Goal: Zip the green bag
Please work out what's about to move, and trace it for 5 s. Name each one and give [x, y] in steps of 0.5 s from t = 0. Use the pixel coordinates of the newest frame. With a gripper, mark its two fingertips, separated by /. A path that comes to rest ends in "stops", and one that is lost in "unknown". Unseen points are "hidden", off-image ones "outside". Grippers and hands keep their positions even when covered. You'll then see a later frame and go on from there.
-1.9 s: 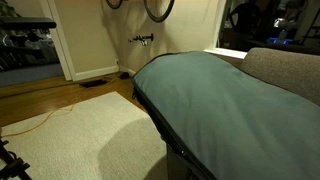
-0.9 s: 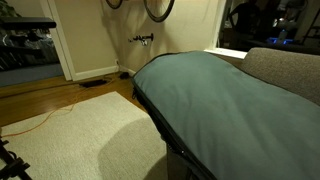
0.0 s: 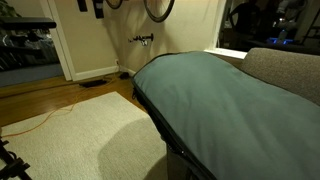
gripper: [101, 17]/[86, 11] [101, 20]/[86, 14] [104, 46]/[91, 38] [106, 63]/[94, 53] [107, 76]/[96, 66] [110, 86]/[99, 76] [110, 90]/[99, 80] [109, 95]/[99, 85] [113, 100]/[103, 90] [115, 99]/[104, 90] [120, 98]/[109, 89]

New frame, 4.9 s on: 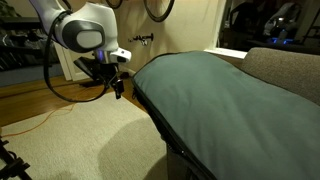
gripper: [119, 98]/[108, 89] [121, 102]/[111, 93] [125, 104]/[115, 95] [127, 104]/[117, 96] [134, 101]/[124, 93] [133, 101]/[123, 93] [135, 103]/[125, 95] [137, 102]/[128, 94] [137, 102]/[130, 96] [135, 101]/[133, 99] [134, 100]/[133, 99]

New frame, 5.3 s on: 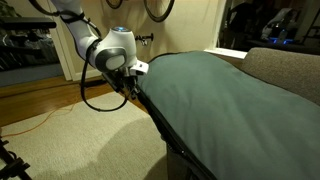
black zipper pull: [134, 96] [135, 95] [136, 96] [138, 100] [140, 104] [141, 105] [144, 109] [147, 115] [149, 119] [150, 122] [151, 124]
gripper: [134, 99]/[134, 98] [134, 98]/[133, 97] [135, 98]/[134, 97] [137, 102]/[136, 101] [140, 107]/[139, 106] [140, 108]/[140, 108] [143, 113]/[142, 112] [147, 120]/[146, 119] [148, 123]/[147, 122] [148, 125]/[148, 124] [148, 125]/[148, 124]

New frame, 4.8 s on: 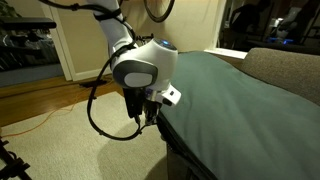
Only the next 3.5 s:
black zipper pull: [150, 122] [153, 128] [159, 138] [161, 142] [161, 142] [164, 147] [167, 154] [168, 155]
gripper: [148, 125]/[148, 124] [150, 130]/[149, 129] [157, 145]/[157, 144] [157, 145]/[157, 144] [157, 145]/[157, 144] [158, 147]/[158, 146] [162, 155]/[162, 154] [162, 157]/[161, 151]

